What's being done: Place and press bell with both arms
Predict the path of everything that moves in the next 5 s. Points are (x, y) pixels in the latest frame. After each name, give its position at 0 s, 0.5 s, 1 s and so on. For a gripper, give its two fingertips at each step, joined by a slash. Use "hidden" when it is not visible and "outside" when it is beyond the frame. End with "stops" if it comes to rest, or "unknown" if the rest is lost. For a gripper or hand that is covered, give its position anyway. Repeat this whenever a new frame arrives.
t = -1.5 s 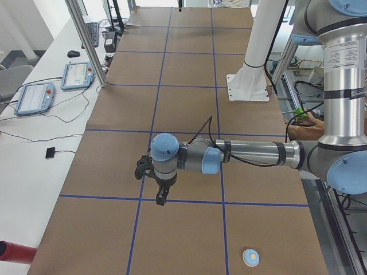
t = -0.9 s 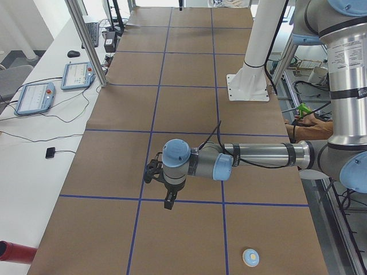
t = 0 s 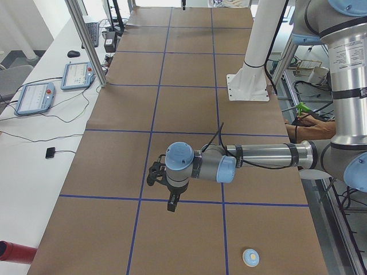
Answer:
robot's left gripper: (173, 207)/(180, 187) (180, 207)/(186, 187) (190, 216)/(195, 195) (216, 242)/(218, 220) (239, 257)/(238, 234) (248, 268)/(246, 244) (251, 272)/(248, 248) stops

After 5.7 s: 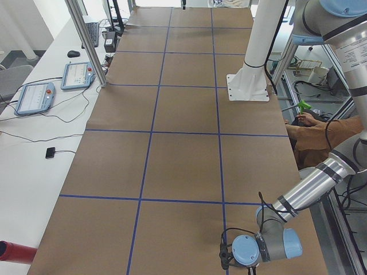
small blue bell: hidden hidden hidden (187, 175) (180, 128) (176, 98) (177, 91) (179, 84) stops
robot's left gripper: (252, 269)/(249, 250) (246, 262)/(244, 245) (220, 234)/(220, 218) (186, 183)/(187, 169) (168, 132)/(169, 122) (178, 91)/(178, 84) (179, 84)/(179, 78) (179, 86)/(179, 80) stops

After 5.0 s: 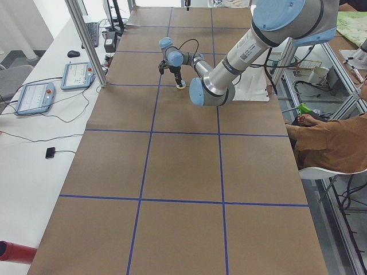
robot's left gripper: (181, 87)/(181, 81) (175, 84)/(175, 75) (171, 90)/(171, 80) (173, 108)/(174, 96) (174, 118)/(175, 106) (175, 121)/(176, 108) (175, 121)/(176, 109) (175, 121)/(176, 109) (175, 121)/(176, 109) (175, 121)/(176, 108) (174, 124)/(176, 111)
robot's right gripper: (189, 11)/(187, 7) (183, 16)/(182, 12) (175, 35)/(176, 31) (181, 62)/(183, 57) (182, 75)/(183, 72) (182, 78)/(182, 78) (181, 79)/(181, 79) (180, 80)/(180, 80) (180, 81)/(180, 81) (175, 66)/(175, 66) (176, 40)/(176, 40)

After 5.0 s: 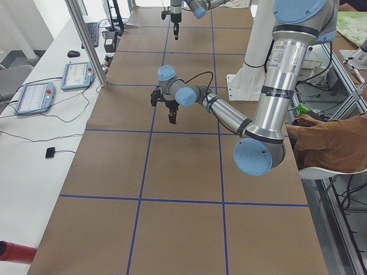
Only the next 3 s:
robot's left gripper: (174, 124)/(176, 111) (175, 142)/(179, 128) (176, 173)/(182, 156) (177, 191)/(183, 172) (185, 198)/(188, 178) (182, 194)/(184, 174) (183, 194)/(185, 175)
robot's right gripper: (176, 40)/(176, 40) (180, 17)/(180, 17) (184, 9)/(184, 8) (185, 7)/(185, 4) (185, 6)/(184, 2) stops

